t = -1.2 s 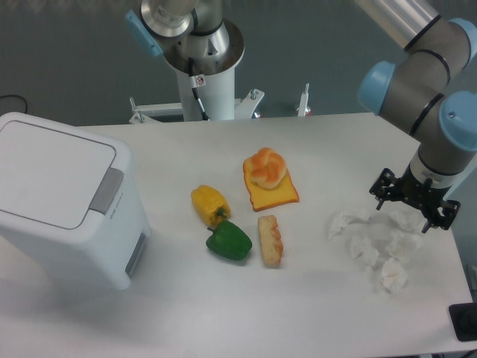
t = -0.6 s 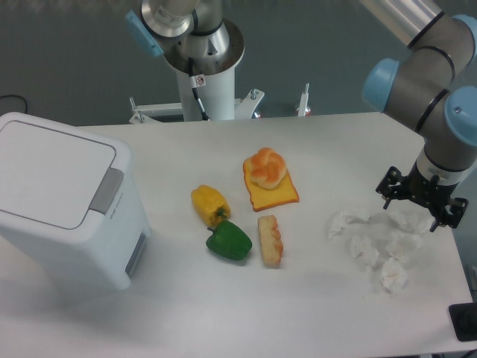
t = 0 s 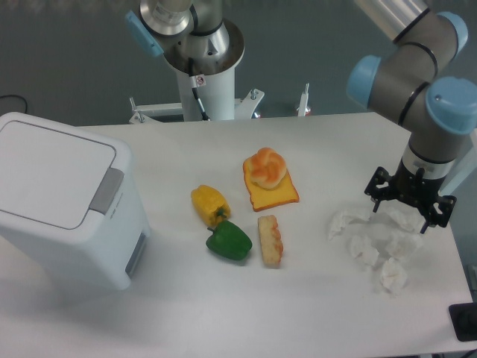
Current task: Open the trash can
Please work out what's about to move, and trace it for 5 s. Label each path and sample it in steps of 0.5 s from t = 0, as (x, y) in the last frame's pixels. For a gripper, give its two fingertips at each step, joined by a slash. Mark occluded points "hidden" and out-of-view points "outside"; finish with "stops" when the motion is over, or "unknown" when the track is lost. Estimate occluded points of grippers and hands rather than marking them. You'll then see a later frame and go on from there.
white trash can lid: (52, 173) (52, 173) (52, 173) (52, 173) (52, 173) (52, 173) (52, 173) (52, 173) (52, 173) (37, 159) (6, 131)
gripper: (419, 230)/(375, 210) (377, 229)/(330, 211) (301, 219)/(252, 197) (244, 215)/(190, 198) (175, 215)/(118, 197) (163, 209)/(107, 190) (163, 214)/(109, 195) stops

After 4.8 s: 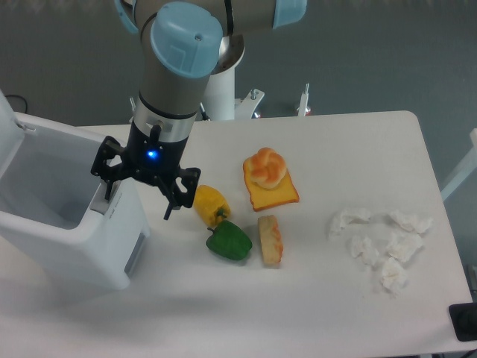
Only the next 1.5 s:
gripper: (165, 215)/(112, 197) (173, 215)/(120, 196) (252, 216)/(201, 201) (315, 220)/(270, 199)

